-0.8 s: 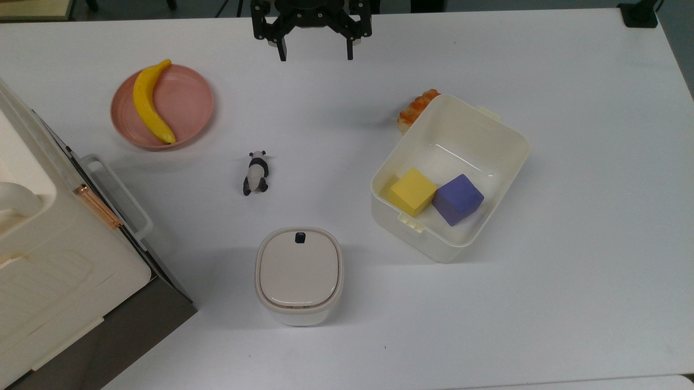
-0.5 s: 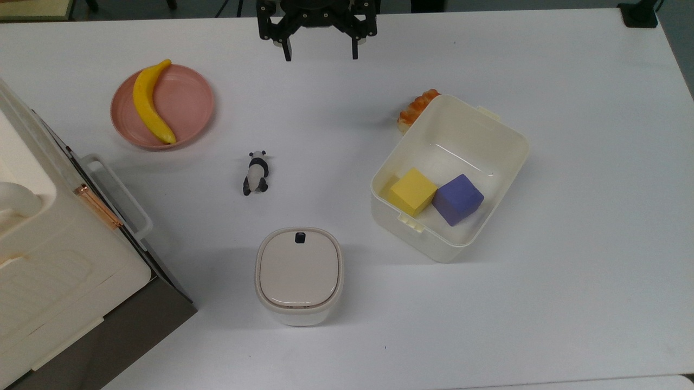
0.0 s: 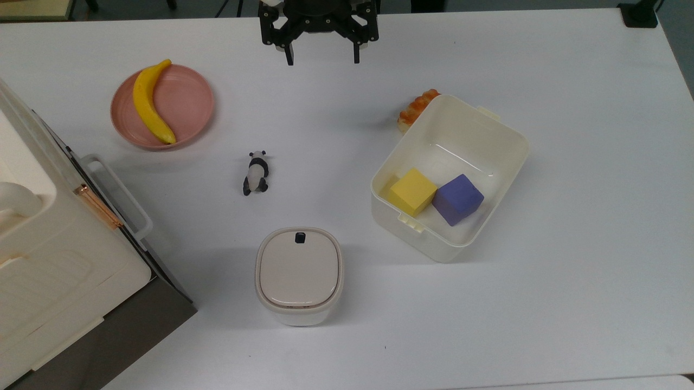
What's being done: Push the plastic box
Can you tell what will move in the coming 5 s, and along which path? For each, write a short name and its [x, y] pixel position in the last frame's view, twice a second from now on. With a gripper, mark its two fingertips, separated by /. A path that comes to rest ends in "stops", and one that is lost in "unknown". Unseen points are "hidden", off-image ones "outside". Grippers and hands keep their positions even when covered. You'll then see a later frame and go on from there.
translucent plastic box: [449, 177] [449, 177] [449, 177] [449, 177] [449, 177] [449, 177] [449, 177] [449, 177] [453, 179] [468, 191] [488, 205]
yellow cube: [412, 192] [412, 192] [412, 192] [412, 192] [412, 192] [412, 192] [412, 192] [412, 192] [415, 193] [429, 203] [446, 216]
blue cube: [458, 199] [458, 199] [458, 199] [458, 199] [458, 199] [458, 199] [458, 199] [458, 199] [461, 203] [475, 214] [493, 226]
gripper: [294, 60]/[354, 59] [297, 61]/[357, 58] [323, 58]/[382, 53] [325, 67]/[380, 50] [323, 81]/[370, 57] [340, 104]/[381, 78] [353, 127]/[390, 99] [368, 141]/[401, 112] [376, 158]/[408, 129] [397, 174]/[426, 144] [419, 187]/[445, 157]

